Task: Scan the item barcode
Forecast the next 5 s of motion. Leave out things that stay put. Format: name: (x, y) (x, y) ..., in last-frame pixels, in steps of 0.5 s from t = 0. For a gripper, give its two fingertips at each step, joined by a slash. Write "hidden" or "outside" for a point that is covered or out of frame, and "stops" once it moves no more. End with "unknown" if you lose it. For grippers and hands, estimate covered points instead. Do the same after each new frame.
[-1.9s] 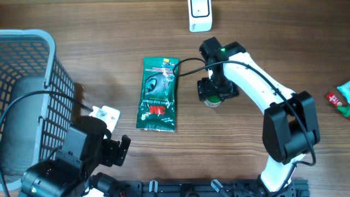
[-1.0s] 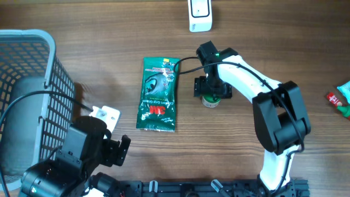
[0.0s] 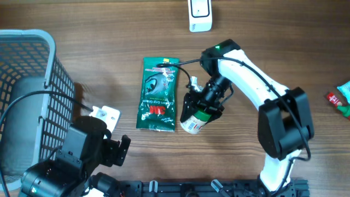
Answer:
small jar with green lid: (196, 121) hidden hidden hidden hidden (341, 75) stops
green 3M glove packet: (158, 94) (158, 94) (158, 94) (158, 94) (158, 94) (158, 94) (158, 94) (162, 94) (184, 95) (203, 91) (200, 91)
robot's right gripper: (183, 122)/(198, 126) (207, 47)/(226, 46) (189, 1)/outside (193, 2)/outside (317, 32)/(335, 38) (335, 64)/outside (241, 10)/(264, 17) (163, 91)/(184, 84) (210, 89)/(210, 88) (179, 75)/(204, 72) (186, 91)/(200, 89)

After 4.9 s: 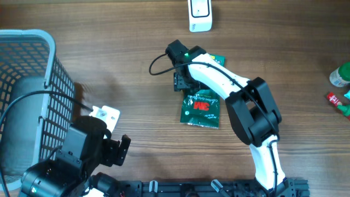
green 3M glove packet: (203, 91) (189, 91) (174, 92) (191, 84) (205, 78) (205, 74) (189, 85) (194, 96) (187, 102) (187, 101) (178, 100)
robot's left gripper: (92, 125)/(125, 137) (92, 125)/(125, 137) (92, 125)/(125, 137) (102, 110)/(135, 122) (156, 76)/(178, 82) (171, 68)/(179, 61) (171, 56)/(173, 50) (150, 63)/(152, 65) (148, 80)/(154, 73) (156, 81)/(159, 78) (157, 81)/(157, 81)
robot's right gripper: (183, 87)/(204, 86) (176, 95)/(176, 95) (172, 96)/(173, 96) (186, 81)/(187, 81) (198, 70)/(198, 71) (199, 67)/(199, 67) (181, 81)/(181, 81) (188, 104)/(188, 104) (188, 111)/(189, 110) (184, 109)/(184, 108) (176, 110)/(181, 103)

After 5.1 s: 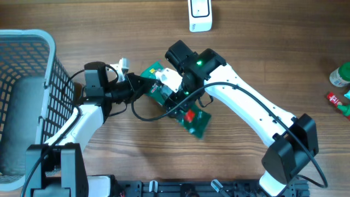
green 3M glove packet: (176, 100) (163, 90) (161, 85) (197, 94) (197, 101) (198, 107) (247, 74) (236, 28) (237, 22) hidden hidden
robot's left gripper: (154, 82)/(154, 82) (142, 81)/(142, 81) (141, 79)/(141, 79) (155, 90)/(164, 76) (122, 117)/(146, 106) (101, 130)/(127, 119) stops
robot's right gripper: (170, 115)/(184, 96) (158, 104)/(173, 81) (171, 93)/(171, 93) (202, 105)/(202, 105) (207, 124)/(207, 124) (207, 118)/(207, 118) (245, 80)/(245, 79) (227, 22)/(228, 22) (228, 24)/(228, 24) outside outside

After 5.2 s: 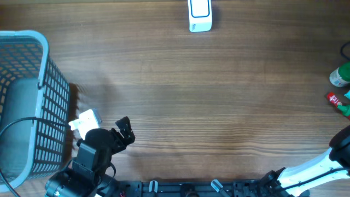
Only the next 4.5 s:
robot's left gripper: (101, 131)/(127, 119) (101, 131)/(127, 119) (101, 130)/(127, 119) (101, 131)/(127, 119) (101, 130)/(127, 119) (101, 130)/(127, 119) (96, 132)/(121, 119) (89, 105)/(118, 103) stops
robot's right gripper: outside outside (290, 83)/(314, 98) (269, 92)/(293, 92) (257, 98)/(277, 101) (254, 100)/(281, 100) stops

